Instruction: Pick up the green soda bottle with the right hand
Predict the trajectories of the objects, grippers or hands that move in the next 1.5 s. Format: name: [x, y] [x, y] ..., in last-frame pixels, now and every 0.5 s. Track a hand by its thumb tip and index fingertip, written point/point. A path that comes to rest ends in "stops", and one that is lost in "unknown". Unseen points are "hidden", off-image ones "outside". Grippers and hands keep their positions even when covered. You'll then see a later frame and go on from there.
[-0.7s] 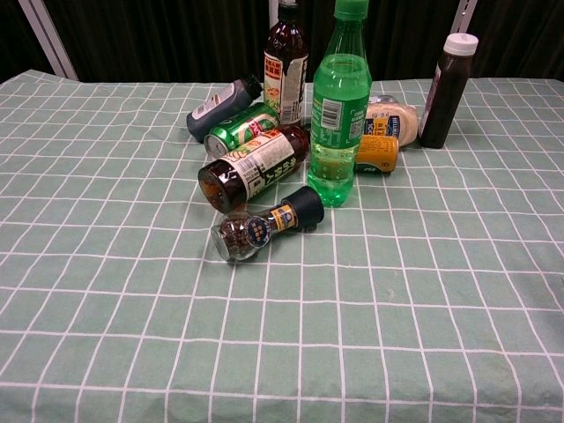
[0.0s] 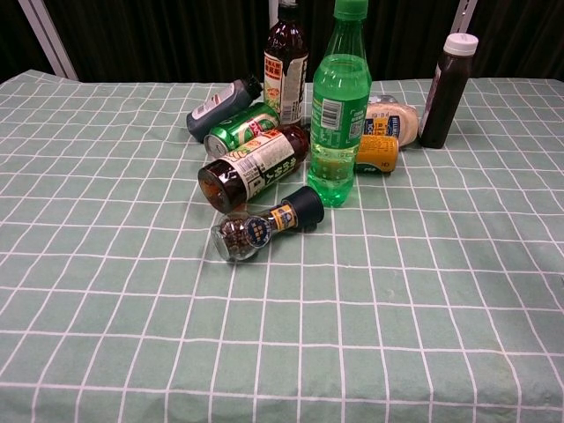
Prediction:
green soda bottle: [339, 108] [339, 108] [337, 106] [316, 23]
black five-fingered robot hand: outside [387, 135]/[363, 41] [316, 113]/[299, 64] outside

